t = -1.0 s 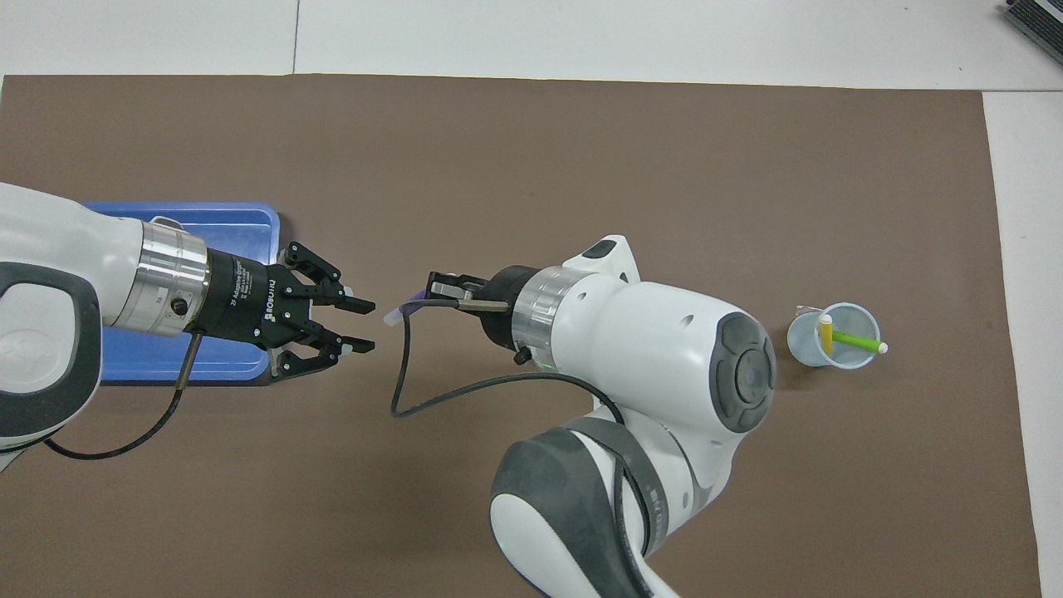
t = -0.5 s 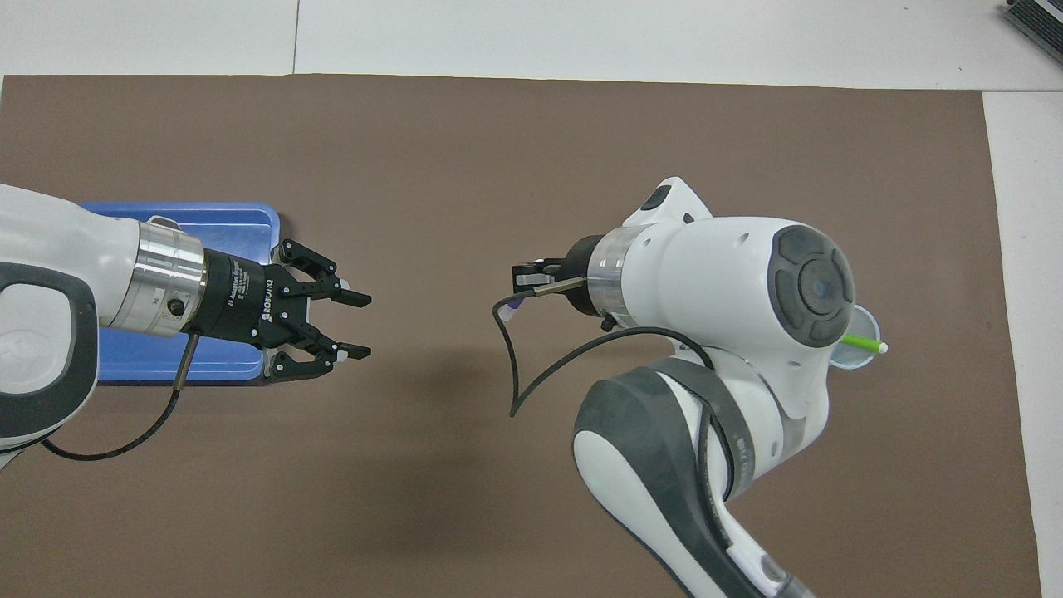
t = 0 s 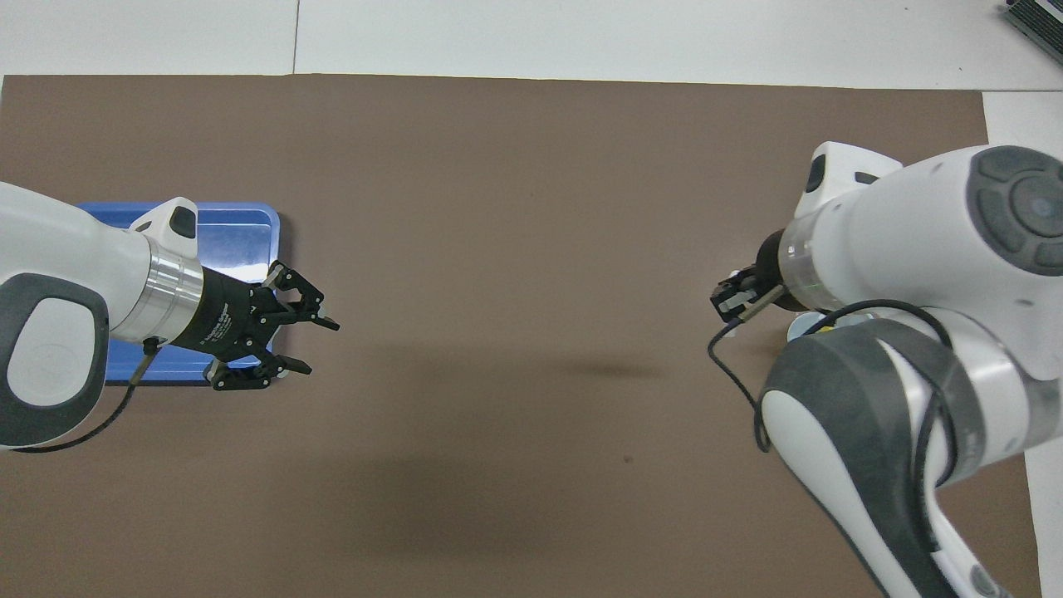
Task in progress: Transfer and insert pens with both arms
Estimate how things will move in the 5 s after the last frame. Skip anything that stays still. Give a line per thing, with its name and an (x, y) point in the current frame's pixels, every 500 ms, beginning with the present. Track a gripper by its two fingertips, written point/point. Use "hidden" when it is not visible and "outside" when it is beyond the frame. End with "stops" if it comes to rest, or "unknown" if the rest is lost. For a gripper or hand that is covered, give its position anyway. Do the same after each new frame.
purple pen: hidden (858, 296) (854, 300) (853, 310) (840, 324) (834, 329) stops
robot's left gripper: (330, 324)/(304, 364) (225, 317)/(169, 334) (172, 302)/(95, 312) (158, 288)/(79, 297) (145, 282)/(58, 287) (107, 294)/(10, 298) (117, 297)/(22, 300) (119, 290)/(27, 294) stops
robot's right gripper: (746, 281)/(734, 289) (860, 276)/(849, 285) (851, 280)/(841, 289) (863, 286)/(849, 298) (891, 266)/(836, 313) (903, 247)/(843, 295) (896, 235)/(833, 280) (847, 235)/(781, 273) (860, 264)/(794, 300) (955, 295)/(880, 331) (987, 290)/(907, 331)

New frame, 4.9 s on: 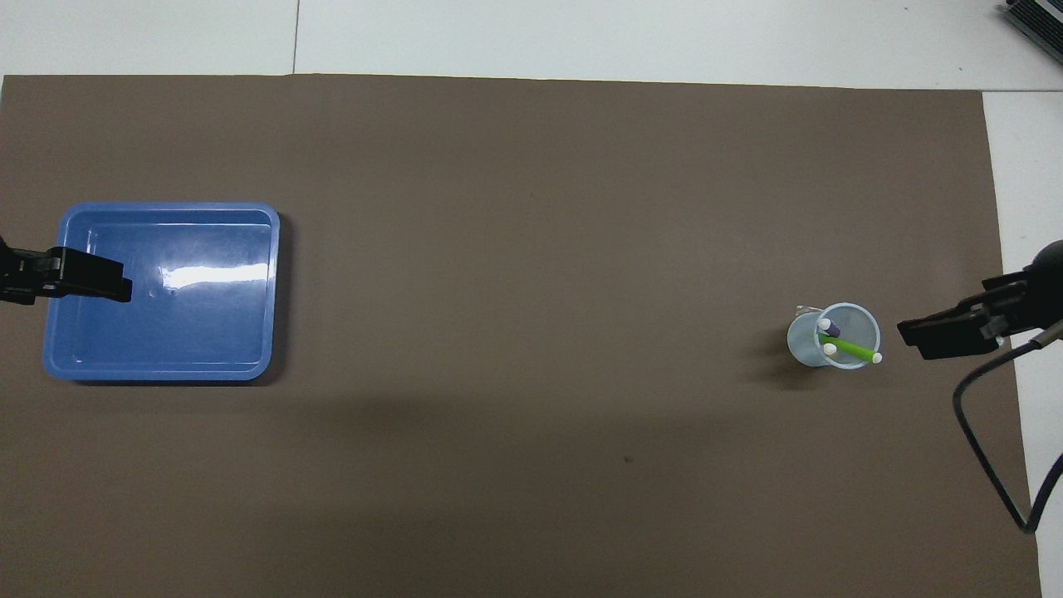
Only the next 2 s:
robot's right gripper: (990, 291)/(909, 331) (966, 279)/(887, 320) (967, 265)/(889, 303) (969, 276)/(892, 314) (968, 288)/(890, 324)

